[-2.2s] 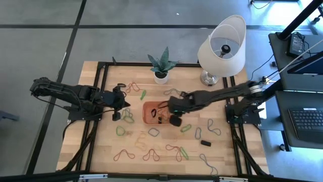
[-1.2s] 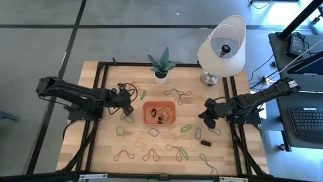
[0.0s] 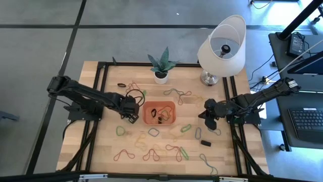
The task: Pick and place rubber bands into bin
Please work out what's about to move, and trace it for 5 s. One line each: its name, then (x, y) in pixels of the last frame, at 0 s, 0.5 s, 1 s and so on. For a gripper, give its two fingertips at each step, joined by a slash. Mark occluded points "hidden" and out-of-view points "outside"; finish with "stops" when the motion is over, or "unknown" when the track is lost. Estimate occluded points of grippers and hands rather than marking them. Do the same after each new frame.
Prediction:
robot's left gripper: (130, 112)/(130, 112) (140, 106)/(140, 106) (149, 102)/(149, 102) (152, 109)/(153, 109) (153, 113)/(153, 113) (158, 114)/(158, 114) (158, 112)/(159, 115) (152, 105)/(154, 108) (141, 104)/(141, 104) (130, 105)/(130, 105) (129, 103)/(129, 103)
robot's right gripper: (198, 117)/(199, 117) (199, 117)/(199, 117) (199, 117)/(199, 117) (199, 117)/(199, 117) (199, 117)/(199, 117) (199, 117)/(199, 117) (199, 117)/(199, 117) (198, 117)/(198, 117) (192, 115)/(192, 115) (184, 120)/(185, 119) (182, 127)/(184, 125)

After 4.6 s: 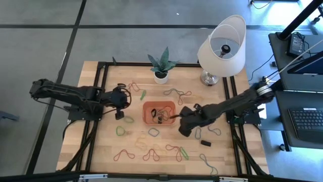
yellow rubber band: (176, 133) (176, 133) (176, 133) hidden hidden hidden hidden hidden (163, 114) stops
robot's left gripper: (130, 105)/(130, 105) (129, 103)/(129, 103) (129, 104)/(129, 105) (129, 104)/(129, 104) (129, 104)/(129, 104) (129, 104)/(129, 104) (129, 104)/(129, 104) (129, 104)/(129, 104) (129, 104)/(129, 104) (135, 107)/(135, 107) (129, 111)/(130, 114)
robot's right gripper: (184, 120)/(185, 120) (180, 128)/(183, 125) (182, 127)/(183, 126) (181, 125)/(181, 125) (169, 109)/(169, 109) (164, 104)/(164, 104) (164, 110)/(165, 109) (166, 112)/(167, 110) (176, 109)/(177, 107) (198, 113)/(198, 111) (200, 113)/(201, 112)

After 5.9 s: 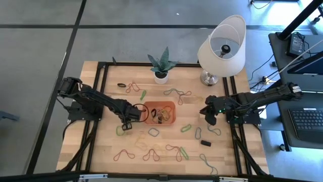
robot's left gripper: (127, 117)/(127, 119) (129, 115)/(129, 115) (144, 104)/(144, 104) (153, 115)/(153, 115) (153, 118)/(153, 119) (151, 113)/(151, 117) (143, 112)/(143, 112) (129, 121)/(129, 121) (127, 130)/(127, 130) stops
robot's right gripper: (200, 113)/(200, 112) (199, 113)/(200, 112) (199, 113)/(200, 111) (199, 113)/(200, 111) (198, 113)/(199, 111) (198, 112)/(198, 111) (195, 116)/(195, 116) (197, 134)/(197, 134) (208, 155)/(210, 155) (203, 159)/(207, 157) (203, 157)/(203, 156)

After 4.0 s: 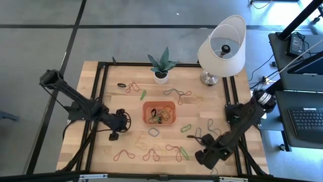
long gray rubber band: (208, 165) hidden hidden hidden hidden hidden hidden (160, 113) stops
robot's left gripper: (127, 130)/(127, 130) (127, 131)/(127, 131) (127, 130)/(127, 131) (130, 127)/(130, 127) (130, 127)/(130, 127) (130, 126)/(130, 126) (131, 124)/(131, 125) (130, 125)/(130, 125) (131, 129)/(131, 129) (132, 137)/(132, 137) (125, 152)/(125, 152)
robot's right gripper: (208, 155)/(210, 155) (203, 159)/(207, 157) (203, 157)/(203, 156) (191, 137)/(192, 137) (167, 110)/(167, 110) (162, 107)/(162, 107) (162, 113)/(162, 112) (162, 113)/(163, 111) (172, 121)/(172, 121) (188, 137)/(188, 136) (197, 146)/(197, 146)

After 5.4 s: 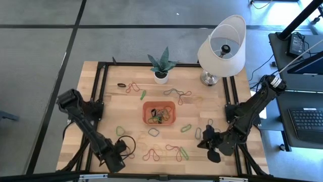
red rubber band: (124, 155) (124, 155) hidden hidden hidden hidden (152, 115) stops
robot's left gripper: (116, 156)/(118, 160) (114, 157)/(115, 159) (118, 158)/(118, 158) (132, 151)/(132, 151) (150, 131)/(150, 131) (154, 110)/(155, 110) (148, 104)/(148, 104) (149, 108)/(149, 108) (150, 112)/(150, 112) (149, 110)/(150, 112) (149, 109)/(151, 112)

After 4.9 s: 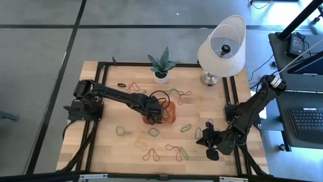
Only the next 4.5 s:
robot's left gripper: (148, 109)/(150, 112) (149, 115)/(149, 116) (147, 121)/(147, 121) (153, 118)/(153, 118) (153, 119)/(153, 119) (159, 125)/(159, 125) (161, 140)/(161, 140) (153, 140)/(153, 141) (136, 129)/(136, 129) (129, 126)/(129, 126)
robot's right gripper: (197, 144)/(197, 143) (197, 144)/(197, 144) (196, 144)/(196, 143) (191, 135)/(191, 134) (199, 136)/(199, 136) (210, 141)/(210, 140) (206, 146)/(206, 142) (204, 146)/(205, 143) (199, 141)/(199, 141) (204, 143)/(205, 140)

